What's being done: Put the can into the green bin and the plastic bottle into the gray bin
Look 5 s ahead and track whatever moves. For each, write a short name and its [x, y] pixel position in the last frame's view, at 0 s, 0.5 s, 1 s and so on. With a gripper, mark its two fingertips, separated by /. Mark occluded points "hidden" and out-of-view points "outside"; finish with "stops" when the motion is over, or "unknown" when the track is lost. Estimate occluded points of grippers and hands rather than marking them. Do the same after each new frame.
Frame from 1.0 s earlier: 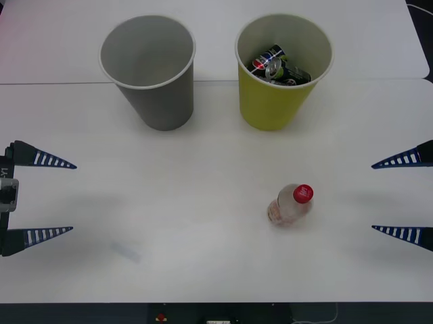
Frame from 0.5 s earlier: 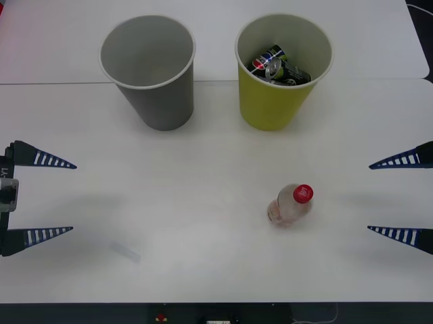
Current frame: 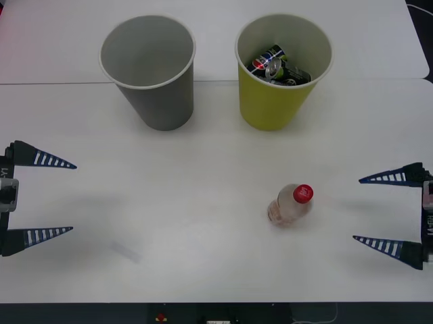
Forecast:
plastic bottle with red cap: [290, 205] [290, 205] [290, 205] [290, 205] [290, 205] [291, 205] [295, 204] [300, 197] [306, 177] [291, 137] [268, 91]
robot's right gripper: [358, 235]/[363, 183] [341, 234]/[348, 185] [316, 231]/[327, 185] [289, 226]/[303, 185] [270, 224]/[285, 184] [272, 212]/[278, 195] [275, 208]/[278, 197] [284, 205]/[287, 194] [290, 185]/[294, 176] [277, 150]/[283, 142] [251, 106]/[258, 97]

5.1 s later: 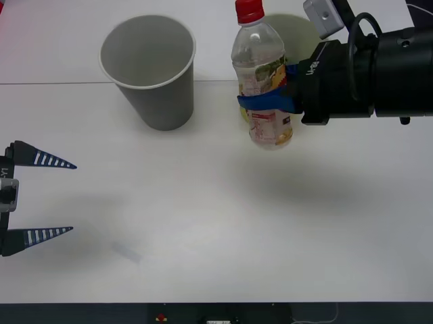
plastic bottle with red cap: [262, 78] [220, 28] [173, 9] [145, 19] [140, 37] [143, 81] [150, 90] [156, 98] [158, 97] stops
robot's right gripper: [242, 90]/[249, 81] [200, 31]/[208, 25] [155, 5]/outside [123, 12]/[133, 6] [119, 19]/[135, 8] [110, 25]/outside [151, 37]/[184, 1] [222, 108]/[241, 56] [293, 169]/[298, 108] [341, 209]/[341, 146] [363, 220]/[362, 160]

